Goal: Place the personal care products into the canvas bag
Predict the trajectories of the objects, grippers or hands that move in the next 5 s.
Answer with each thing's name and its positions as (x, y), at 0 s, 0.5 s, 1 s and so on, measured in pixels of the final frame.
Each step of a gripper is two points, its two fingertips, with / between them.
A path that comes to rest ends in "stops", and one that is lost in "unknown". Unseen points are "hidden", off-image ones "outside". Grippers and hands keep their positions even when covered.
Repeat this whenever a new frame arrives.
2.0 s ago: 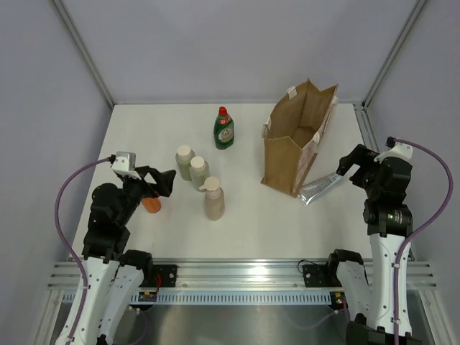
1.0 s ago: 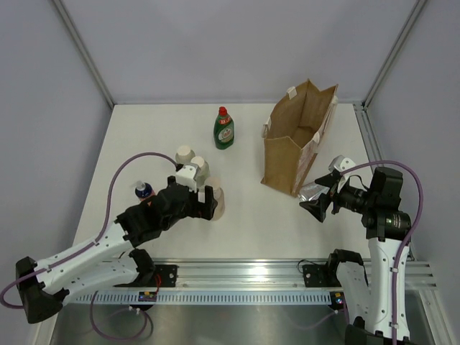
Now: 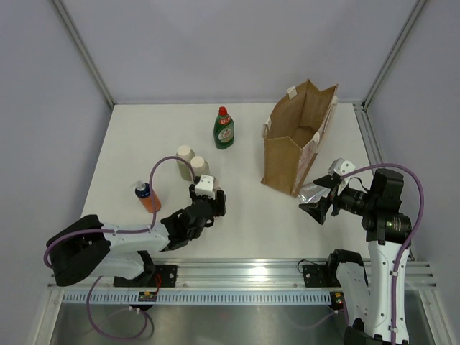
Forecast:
beige pump bottle: (213, 200) (223, 203) (248, 198) (258, 184) (259, 181) (257, 184) (257, 178) (256, 180) (257, 193) (259, 187) (267, 162)
robot's left gripper: (209, 191)/(225, 194) (222, 197)/(236, 203) (248, 190)/(258, 194) (262, 177)/(271, 177) (267, 174)/(274, 175) (265, 178)/(270, 183) (266, 166)/(270, 175) (263, 160)/(269, 172) (256, 151)/(263, 165) (244, 151)/(256, 164) (226, 157)/(244, 170)
robot's right gripper: (300, 204)/(313, 181) (298, 212)/(309, 187) (282, 198)/(295, 178) (260, 193)/(273, 176) (258, 200)/(266, 178) (256, 208)/(257, 187) (249, 201)/(248, 185) (251, 199)/(250, 182) (253, 198)/(253, 184) (255, 189)/(256, 177) (262, 164)/(265, 155)

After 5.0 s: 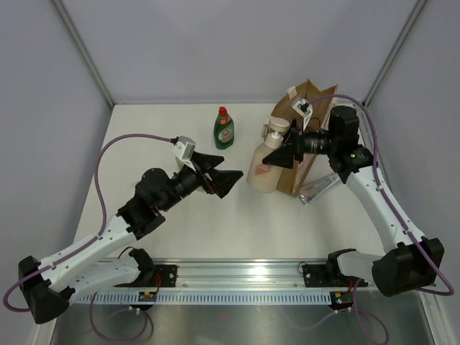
beige pump bottle: (267, 160) (292, 106) (302, 112) hidden (295, 145) stops
pale green bottle with white cap: (200, 174) (200, 174) (200, 174) (200, 174) (200, 174) (200, 174) (200, 174) (207, 177) (227, 183) (237, 183) (242, 177)
robot's left gripper: (224, 158)/(242, 171) (194, 177)/(215, 190) (182, 185)/(205, 192) (180, 194)/(203, 190) (185, 190)/(210, 186) (187, 175)/(212, 171) (190, 173)/(210, 170) (199, 174)/(217, 174) (221, 180)/(235, 180) (233, 180)/(241, 176) (240, 174)/(245, 168)
robot's right gripper: (263, 160)/(266, 151) (289, 102)/(294, 97) (294, 109)/(305, 106) (280, 137)/(298, 129) (288, 128)/(307, 114) (291, 186)/(304, 160) (283, 199)/(292, 174) (283, 203)/(288, 177) (271, 203)/(279, 180) (243, 191)/(254, 170) (240, 196)/(246, 173)

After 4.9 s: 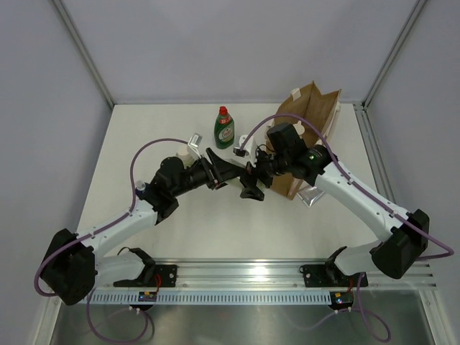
pale green bottle with white cap: (242, 177) (242, 176) (244, 176) (259, 156) (297, 113) (304, 112) (303, 120) (305, 122) (305, 147) stops
robot's left gripper: (239, 175)/(245, 169) (240, 174)/(245, 168) (233, 164)/(242, 161) (204, 153)/(223, 155) (169, 168)/(195, 173) (158, 176)/(185, 174) (170, 181)/(194, 171) (173, 183)/(197, 173) (171, 182)/(195, 173) (172, 177)/(197, 172) (177, 170)/(201, 169)
robot's right gripper: (241, 195)/(246, 172) (241, 194)/(246, 175) (244, 193)/(248, 178) (256, 170)/(261, 158) (287, 116)/(303, 114) (292, 124)/(310, 128) (284, 123)/(307, 127) (300, 114)/(322, 118) (303, 115)/(324, 118) (277, 142)/(291, 130) (281, 188)/(284, 162)

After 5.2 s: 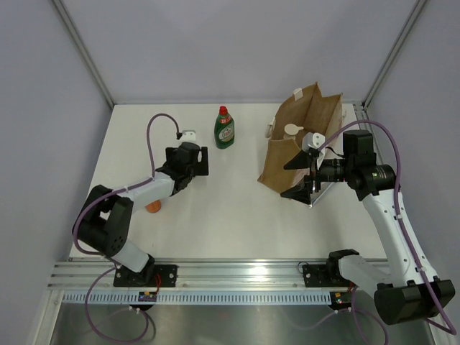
pale green bottle with white cap: (186, 162) (196, 162) (213, 167) (228, 169) (230, 165) (235, 164) (262, 146) (312, 105) (306, 120) hidden hidden
robot's left gripper: (178, 165)/(202, 165) (183, 158)/(201, 157) (212, 160)/(226, 159) (227, 166)/(235, 160) (230, 163)/(236, 156) (228, 161)/(236, 152) (195, 144)/(213, 142) (149, 176)/(174, 177) (136, 198)/(159, 189) (138, 212)/(159, 196) (138, 203)/(162, 191)
robot's right gripper: (281, 194)/(283, 168) (274, 203)/(275, 176) (254, 192)/(264, 170) (230, 179)/(245, 160) (233, 180)/(242, 163) (236, 184)/(244, 167) (255, 171)/(265, 156) (299, 115)/(317, 118) (290, 130)/(309, 135) (285, 127)/(305, 124) (282, 152)/(293, 135)

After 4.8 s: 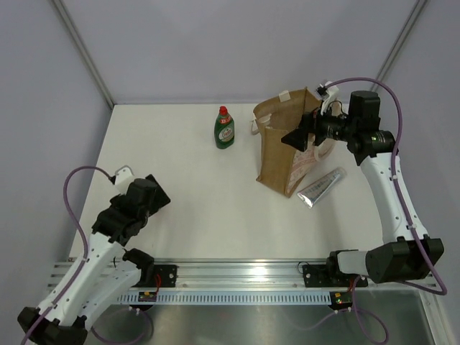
orange bottle with blue top: hidden (149, 198) (152, 196) (178, 194) (220, 188) (233, 181) (238, 179) (255, 173) (315, 93) (302, 120) hidden
robot's left gripper: (139, 209)/(162, 194) (132, 195)/(156, 185) (141, 188)/(155, 182) (171, 185)/(183, 181) (216, 180)/(224, 175) (223, 169)/(230, 163) (224, 166)/(232, 159) (191, 157)/(210, 151) (169, 165)/(193, 168) (167, 164)/(191, 169) (174, 168)/(197, 173)
robot's right gripper: (282, 139)/(297, 128) (283, 172)/(289, 151) (284, 179)/(288, 156) (281, 191)/(284, 167) (235, 193)/(245, 169) (226, 192)/(236, 169) (229, 188)/(235, 173) (247, 185)/(252, 172) (300, 94)/(314, 93) (289, 128)/(302, 129) (288, 124)/(307, 118)

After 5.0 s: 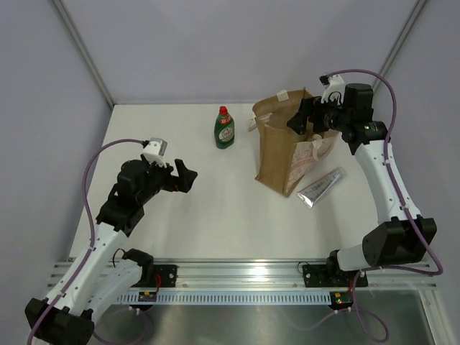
green dish soap bottle with red cap: (224, 129) (224, 129) (224, 129) (224, 129) (222, 132) (227, 148) (233, 173) (236, 179) (243, 181) (250, 184) (290, 124)
robot's left gripper: (174, 168)/(196, 172) (188, 164)/(208, 171) (203, 136)/(221, 147) (210, 118)/(228, 128) (220, 124)/(224, 126) (223, 145)/(227, 146) (230, 174)/(232, 176) (234, 172)/(236, 175) (241, 168)/(242, 172) (231, 148)/(238, 158) (192, 159)/(213, 174)
robot's right gripper: (288, 123)/(308, 119) (285, 168)/(292, 145) (285, 181)/(289, 155) (284, 185)/(288, 158) (284, 185)/(288, 158) (277, 193)/(280, 170) (246, 186)/(256, 169) (235, 190)/(237, 175) (234, 187)/(234, 179) (241, 193)/(241, 186) (280, 127)/(285, 120)

